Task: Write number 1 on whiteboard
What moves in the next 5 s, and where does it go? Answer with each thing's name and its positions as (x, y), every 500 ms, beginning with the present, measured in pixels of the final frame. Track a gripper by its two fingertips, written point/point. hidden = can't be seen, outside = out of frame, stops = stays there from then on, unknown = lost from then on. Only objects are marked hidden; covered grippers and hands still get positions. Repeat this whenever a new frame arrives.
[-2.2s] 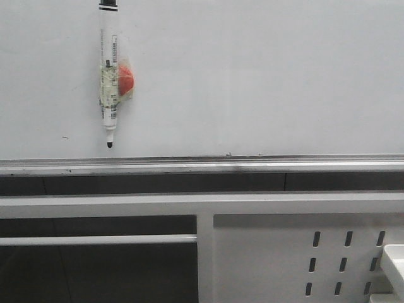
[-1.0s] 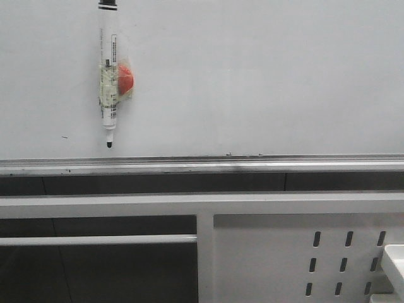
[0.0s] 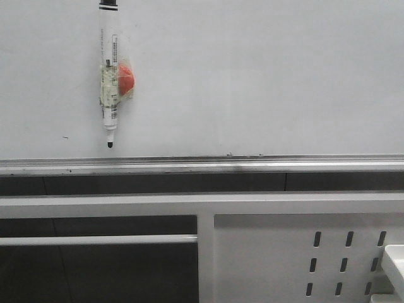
white marker with taped red magnet: (112, 73) (112, 73) (112, 73) (112, 73) (112, 73) (157, 80) (176, 92) (191, 102) (186, 106) (184, 98) (183, 43)
left gripper: outside outside (39, 149)/(97, 115) (76, 152)/(117, 120) (117, 148)/(140, 121) (173, 137)/(162, 130) (171, 152)/(157, 132) (169, 164)/(153, 134) (164, 164)/(150, 133) (162, 154)/(146, 120) (165, 82)/(140, 37)
right gripper: outside outside outside outside outside outside outside (268, 72)/(311, 55) (158, 97)/(204, 81) (181, 79)/(202, 75) (194, 15)/(210, 13)

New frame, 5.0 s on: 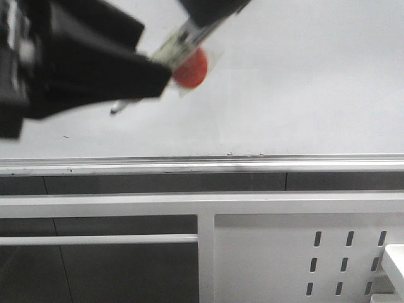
white marker with taped red magnet: (183, 43) (270, 28) hidden hidden (285, 78) (270, 84) (221, 79) (205, 70) (198, 62) (190, 60) (150, 52)
left gripper: (165, 82)/(140, 37) outside outside outside outside (104, 48)/(85, 0) (168, 132)/(153, 80) (189, 128)/(170, 88) (187, 118)/(167, 91) (183, 115)/(165, 93) (153, 103)/(139, 90)
right gripper: (194, 15)/(210, 13) (294, 0)/(305, 0) outside outside (292, 59)/(309, 58) (289, 40)/(308, 41) (228, 41)/(248, 38) (211, 31)/(231, 29) (206, 24)/(226, 22) outside outside

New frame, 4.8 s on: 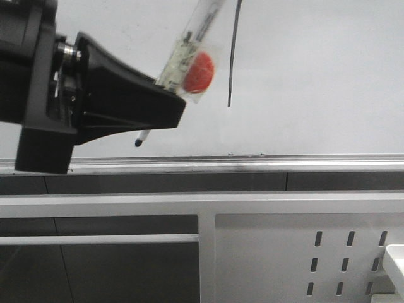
white marker with taped red magnet: (186, 59) (104, 44) (80, 61) (98, 61) (95, 50) (103, 70) (108, 85) stops
left gripper: (181, 114)/(163, 94) (119, 89)/(108, 85) (110, 131)/(99, 105) (138, 119)/(117, 101) (132, 108)/(114, 90) (140, 127)/(122, 109) (145, 142)/(130, 124) (145, 144)/(137, 127) (89, 124)/(104, 106) (0, 131)/(48, 106) (0, 117)/(47, 93)

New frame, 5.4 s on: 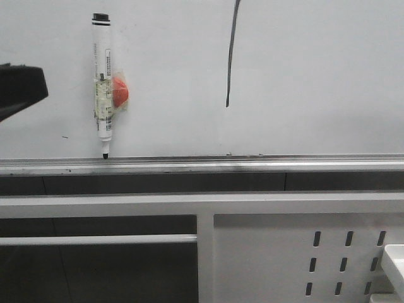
left gripper: (0, 104)/(45, 81) (0, 62)/(56, 44) outside outside outside outside outside outside outside outside outside

